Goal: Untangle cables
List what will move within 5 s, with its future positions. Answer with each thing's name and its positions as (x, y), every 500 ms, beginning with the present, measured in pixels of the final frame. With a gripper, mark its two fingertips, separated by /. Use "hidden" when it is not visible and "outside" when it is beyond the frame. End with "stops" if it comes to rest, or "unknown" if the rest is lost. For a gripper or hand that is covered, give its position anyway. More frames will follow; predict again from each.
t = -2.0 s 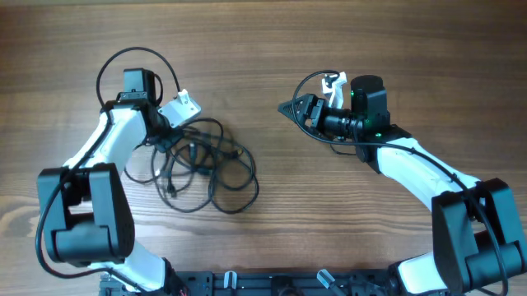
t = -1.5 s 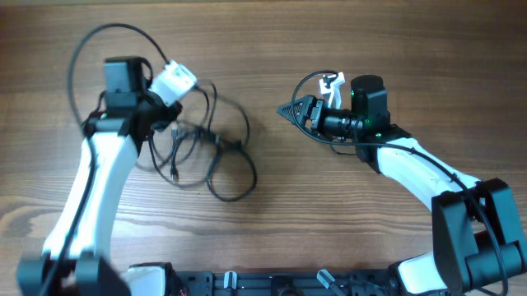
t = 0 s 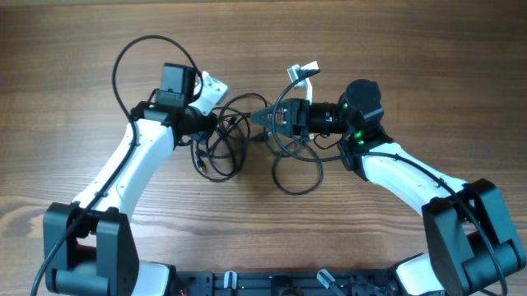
thick black cable: (220, 141) (188, 115) (189, 102) (226, 106) (244, 101) (290, 60) (400, 76) (458, 98) (467, 113) (475, 129) (483, 143)
thin black USB cable: (243, 127) (248, 118) (250, 113) stops
robot's left gripper: (202, 116)/(213, 124) (163, 51)/(163, 51) (140, 64)/(140, 64) (200, 75)/(200, 75) (187, 59)/(224, 90) (192, 83)/(233, 111) (197, 84)/(235, 109) (198, 91)/(236, 113) (204, 129)/(237, 151) (201, 130)/(235, 151) (199, 133)/(233, 154)
robot's right gripper: (252, 118)/(254, 116) (252, 114)/(255, 113) (258, 114)/(253, 97) (253, 117)/(248, 87) (254, 89)/(254, 89) (332, 8)/(332, 8) (465, 36)/(465, 36) outside outside (484, 76)/(502, 98) (457, 75)/(476, 93)

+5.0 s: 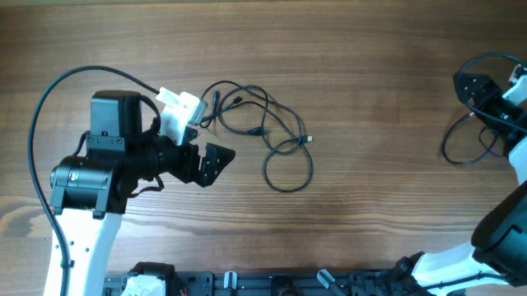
long black cable: (273, 137) (273, 137) (273, 137) (273, 137) (273, 137) (273, 137) (274, 115) (275, 94) (281, 80) (295, 77) (309, 75)
thin black USB cable: (250, 113) (250, 113) (250, 113) (250, 113) (250, 113) (250, 113) (247, 106) (245, 98) (251, 99) (270, 112) (290, 125)
robot's left gripper: (199, 133)/(233, 154) (199, 133)/(233, 154) (198, 133)/(233, 154) (197, 132)/(232, 152) (159, 128)/(204, 130) (159, 126)/(203, 128) (159, 126)/(203, 128) (159, 126)/(203, 127) (158, 126)/(203, 127) (158, 126)/(203, 127) (188, 123)/(227, 128)
robot's right gripper: (457, 75)/(475, 92) (466, 90)/(482, 109) (456, 94)/(465, 106) (419, 71)/(424, 71) (267, 106)/(282, 101) (246, 120)/(273, 116) (239, 125)/(259, 121) (256, 116)/(256, 116) (290, 52)/(291, 52) (293, 46)/(293, 46) (299, 31)/(300, 31)

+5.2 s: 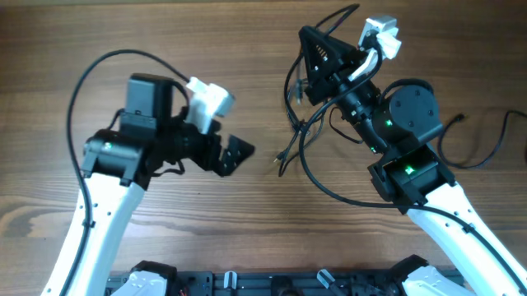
long black cable: (315, 74) (321, 73) (325, 74) (329, 67) (329, 63) (329, 60) (398, 65) (428, 68) (382, 67) (395, 70) (432, 82)
thin black USB cable: (298, 130) (301, 123) (300, 122) (235, 110) (203, 111) (182, 115) (187, 119) (199, 122) (208, 121) stops
robot's left gripper: (223, 127)/(254, 150) (276, 142)/(298, 171) (287, 148)/(287, 148) (202, 120)/(203, 120) (112, 118)/(112, 117) (127, 114)/(127, 114) (148, 117)/(148, 117) (150, 115)/(152, 114) (178, 112)/(181, 111) (187, 113)/(188, 113) (188, 113)/(196, 111)
robot's right gripper: (303, 30)/(304, 30) (312, 28)/(313, 28) (317, 28)/(317, 28) (371, 22)/(371, 22) (390, 25)/(390, 25) outside outside outside outside outside (508, 21)/outside

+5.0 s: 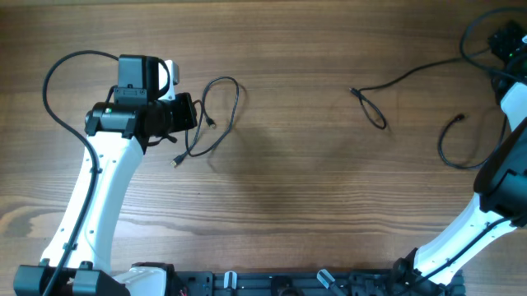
robot's left gripper: (188, 113)/(196, 111) (183, 114)/(202, 110) (182, 115)/(202, 110) (183, 115)/(203, 111) (182, 115)/(203, 111) (182, 116)/(204, 110) (182, 115)/(203, 111) (181, 116)/(205, 111) (174, 119)/(212, 110) stops
robot's right gripper: (508, 21)/outside (470, 33)/(495, 56) (467, 13)/(480, 38) (497, 43)/(505, 78) (514, 70)/(512, 107) (514, 56)/(512, 92) (482, 28)/(486, 60) (449, 16)/(458, 43) (446, 79)/(478, 108) (438, 95)/(470, 119) (452, 119)/(484, 143)

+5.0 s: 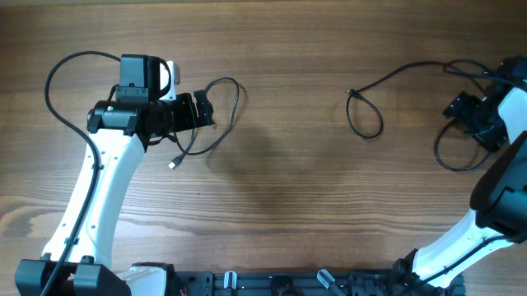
thick black cable: (481, 144) (484, 151) (483, 153) (477, 151) (469, 151) (463, 151) stops
robot's left gripper: (174, 118)/(212, 109) (174, 115)/(212, 106) (174, 115)/(212, 106) (174, 114)/(212, 106) (174, 112)/(212, 104) (174, 112)/(212, 104) (178, 111)/(208, 105) (182, 110)/(204, 105) (182, 122)/(203, 117) (180, 123)/(203, 117) (183, 128)/(204, 123)
robot's right gripper: (452, 119)/(484, 143) (491, 144)/(516, 173) (503, 136)/(524, 157) (488, 152)/(488, 153) (464, 164)/(464, 165) (447, 153)/(450, 156) (446, 117)/(475, 140) (331, 91)/(364, 87) (250, 98)/(275, 91) (224, 106)/(246, 102) (218, 104)/(237, 103)

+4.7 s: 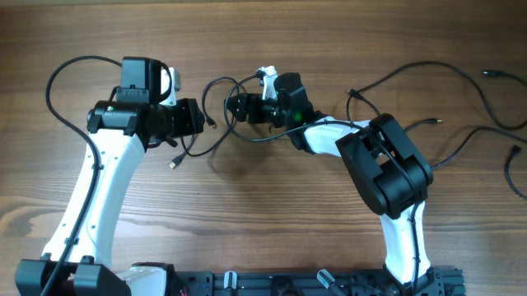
thin black USB cable: (209, 121) (207, 122) (242, 97) (278, 73) (306, 53) stops
robot's left gripper: (181, 124)/(204, 118) (185, 130)/(205, 125) (187, 130)/(202, 126) (184, 132)/(205, 127) (183, 129)/(207, 123) (176, 126)/(214, 117) (176, 126)/(214, 117) (176, 126)/(214, 117) (175, 126)/(213, 117) (168, 52)/(213, 58) (151, 70)/(203, 84)
robot's right gripper: (226, 102)/(244, 101) (221, 105)/(229, 105) (274, 62)/(274, 63) (348, 50)/(348, 50) (337, 21)/(363, 33) (332, 73)/(372, 75) (341, 109)/(382, 112) stops

